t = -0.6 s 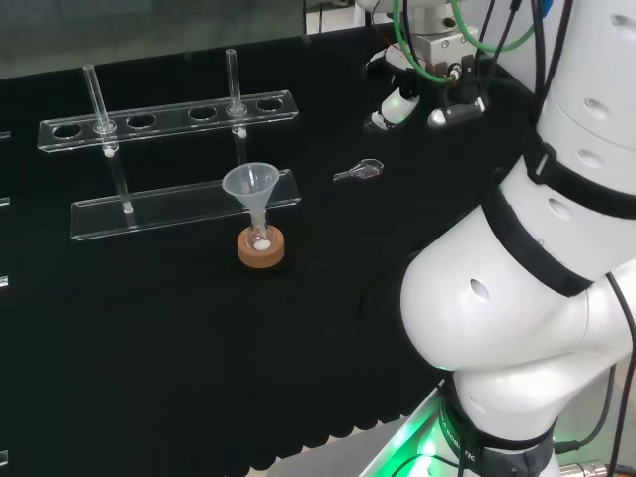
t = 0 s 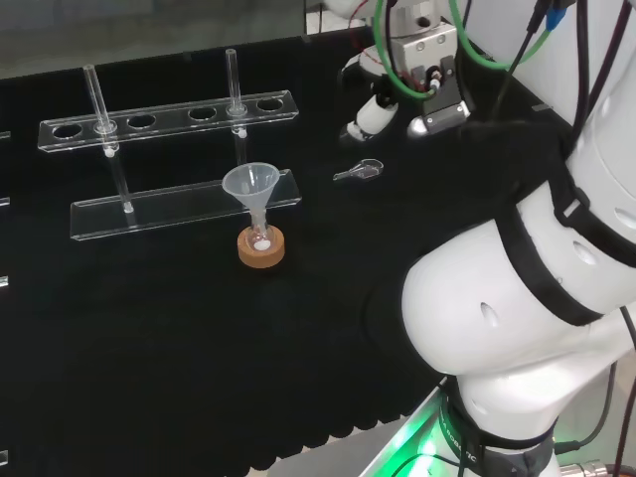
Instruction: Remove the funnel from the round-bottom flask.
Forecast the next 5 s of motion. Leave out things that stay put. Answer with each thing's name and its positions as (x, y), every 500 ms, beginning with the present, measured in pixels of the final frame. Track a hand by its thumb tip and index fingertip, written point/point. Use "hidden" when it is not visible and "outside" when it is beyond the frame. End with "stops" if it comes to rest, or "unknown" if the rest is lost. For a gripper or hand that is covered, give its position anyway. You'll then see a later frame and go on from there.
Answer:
white and black robot hand: (344, 138)/(342, 81) (314, 154)/(312, 92) (285, 171)/(282, 104) (258, 185)/(249, 120) (238, 192)/(225, 131) (230, 200)/(213, 141) (236, 207)/(216, 152) (243, 211)/(222, 158) (244, 216)/(225, 164) (244, 215)/(230, 165) (246, 211)/(237, 163)

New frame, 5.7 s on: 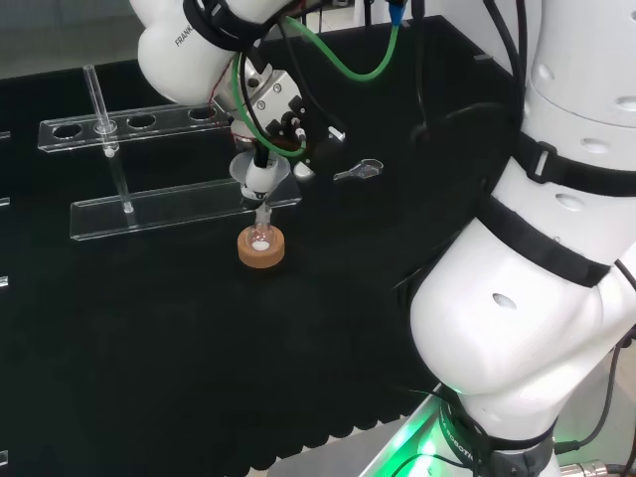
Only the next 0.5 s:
translucent plastic funnel: (259, 178) (260, 159)
white and black robot hand: (249, 206)/(247, 161) (249, 189)/(247, 143)

